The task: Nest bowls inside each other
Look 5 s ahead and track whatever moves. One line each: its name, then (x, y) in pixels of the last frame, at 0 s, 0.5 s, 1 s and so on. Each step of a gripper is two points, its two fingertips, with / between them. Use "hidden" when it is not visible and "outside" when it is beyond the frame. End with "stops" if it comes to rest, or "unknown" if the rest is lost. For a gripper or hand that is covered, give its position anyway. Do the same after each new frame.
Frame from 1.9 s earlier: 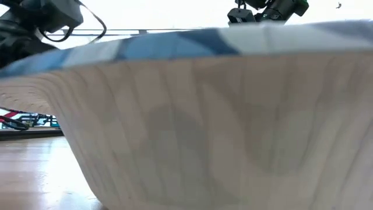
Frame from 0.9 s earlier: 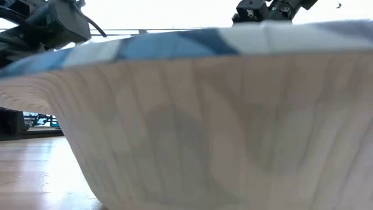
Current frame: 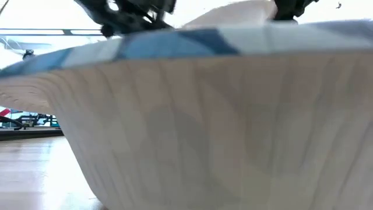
blue patterned paper bowl: (239, 124) (239, 124) (239, 124) (239, 124) (239, 124) (239, 124) (220, 120) (207, 118) (190, 9) (238, 59) (231, 89)
blue patterned paper bowl: (230, 22) hidden hidden hidden hidden hidden hidden hidden (229, 117) stops
left gripper: (169, 82)/(186, 76) (172, 87)/(189, 81) (175, 91)/(192, 86) (178, 96)/(195, 90) (130, 80)/(147, 76) (88, 92)/(105, 89) (61, 91)/(78, 88) (50, 79)/(67, 76) (50, 50)/(61, 46) (52, 63)/(65, 61) (63, 101)/(69, 99)
right gripper: (269, 16)/(272, 20) (268, 20)/(275, 25) (267, 23)/(277, 29) (265, 27)/(280, 34) (298, 49)/(319, 56) (322, 58)/(347, 66) (329, 51)/(345, 60) (321, 44)/(326, 51) (262, 16)/(265, 20) (268, 46)/(274, 52) (257, 79)/(262, 81)

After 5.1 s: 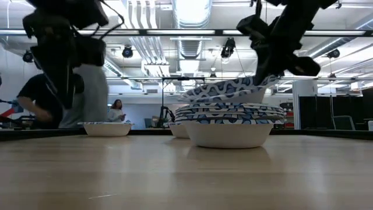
blue patterned paper bowl: (229, 95) (223, 109) (224, 113) stops
blue patterned paper bowl: (107, 129) (107, 129) (107, 129) (107, 129) (107, 129) (107, 129) (106, 126) (105, 123) (111, 117) (147, 100) (183, 83)
left gripper: (65, 109)/(70, 107) (66, 145)/(69, 145) (112, 99)/(119, 96) (117, 88)/(126, 87) (113, 87)/(121, 89) (108, 87)/(117, 90) (106, 95)/(112, 97) (104, 105)/(107, 104) (106, 110)/(108, 107) (126, 95)/(129, 92) (146, 81)/(150, 77)
right gripper: (255, 85)/(259, 86) (249, 97)/(255, 98) (250, 101)/(261, 101) (251, 93)/(263, 95) (253, 81)/(264, 85) (255, 69)/(264, 76) (256, 61)/(265, 69) (258, 53)/(267, 62) (259, 45)/(268, 55) (259, 32)/(267, 45) (259, 20)/(266, 36)

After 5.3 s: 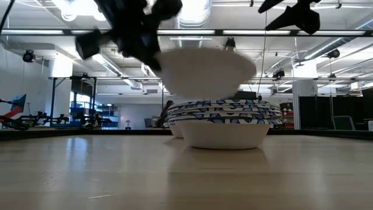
blue patterned paper bowl: (204, 73) (245, 90) (234, 106) (231, 111) stops
blue patterned paper bowl: (192, 130) (192, 130) (192, 130) (192, 130) (192, 130) (192, 130) (192, 130) (192, 130) (194, 124) (201, 95) (221, 97)
left gripper: (159, 72)/(162, 68) (197, 86)/(201, 81) (186, 97)/(191, 91) (178, 78)/(193, 70) (176, 57)/(186, 50) outside outside outside outside outside outside
right gripper: (259, 12)/(265, 30) (285, 15)/(289, 31) (301, 1)/(302, 20) (306, 1)/(306, 20) (304, 13)/(307, 31) (274, 48)/(280, 67) (244, 85)/(252, 99) (212, 111)/(218, 120) (210, 116)/(214, 120) (225, 91)/(229, 94) (246, 89)/(251, 92)

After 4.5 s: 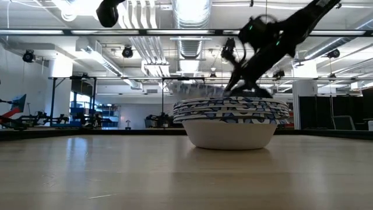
blue patterned paper bowl: (201, 95) (221, 97) (241, 99) (242, 102) (238, 106) (235, 109) stops
right gripper: (225, 91)/(229, 94) (246, 89)/(251, 92) (267, 87)/(272, 91) outside outside outside outside outside outside outside (301, 18)/(302, 21)

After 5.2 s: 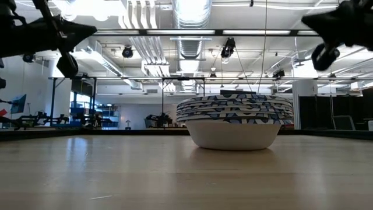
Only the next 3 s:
left gripper: (97, 30)/(96, 27) (102, 59)/(101, 57) (103, 69)/(102, 66) (103, 73)/(103, 70) (104, 76)/(103, 73) stops
right gripper: (301, 18)/(302, 21) (298, 47)/(298, 50) (297, 53)/(298, 56) stops

